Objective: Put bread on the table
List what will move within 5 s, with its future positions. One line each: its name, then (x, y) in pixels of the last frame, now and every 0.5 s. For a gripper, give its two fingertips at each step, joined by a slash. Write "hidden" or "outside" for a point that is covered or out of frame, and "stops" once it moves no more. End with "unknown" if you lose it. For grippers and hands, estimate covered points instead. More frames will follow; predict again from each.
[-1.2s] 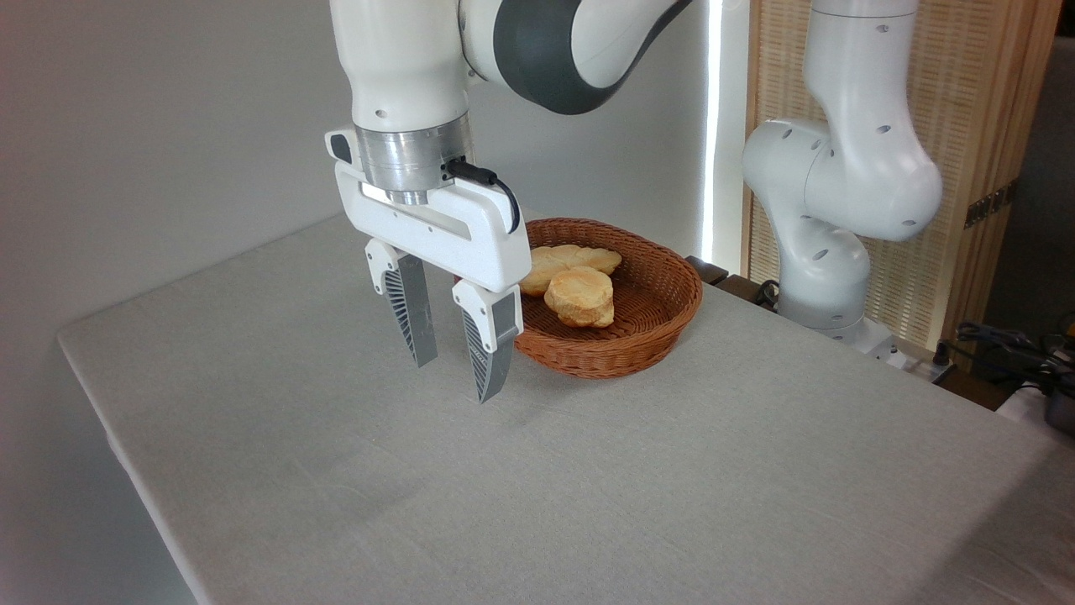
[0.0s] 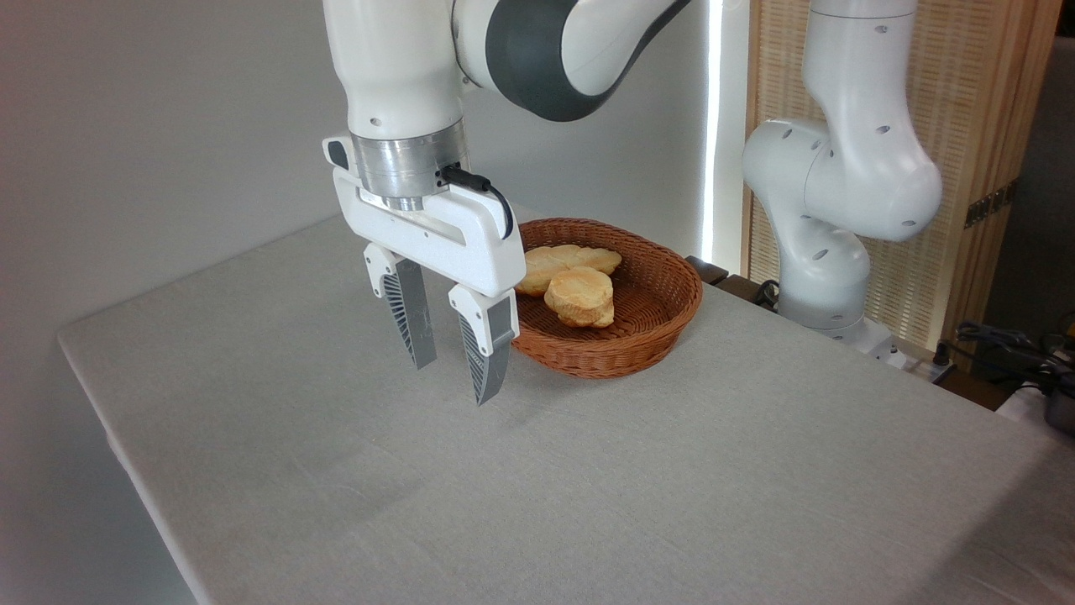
robot gripper: (427, 365)/(489, 400) (427, 365)/(489, 400) (427, 365)/(489, 400) (427, 365)/(489, 400) (426, 364)/(488, 400) (424, 363)/(485, 400) (423, 364)/(485, 400) (433, 347)/(489, 381) (456, 303)/(503, 335) (479, 259)/(516, 288) (521, 251)/(553, 279)

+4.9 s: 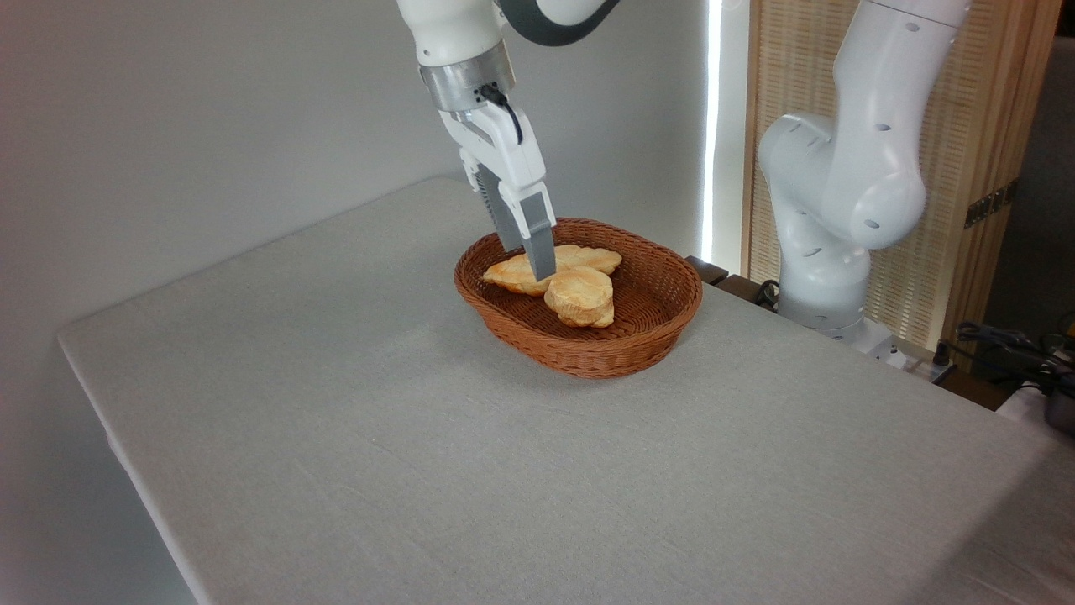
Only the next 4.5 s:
round bread roll: (580, 297) (580, 297) (581, 297) (582, 297) (583, 297) (572, 292) (525, 288) (467, 298) (442, 356) (443, 382)
robot gripper: (514, 249)/(546, 277) (551, 259)/(580, 287) (564, 281)/(591, 309) (560, 288)/(585, 315) (560, 293)/(580, 315) (550, 288)/(567, 306) (502, 280)/(522, 299) (442, 287)/(465, 309) (416, 340)/(439, 364) (412, 351)/(442, 382)

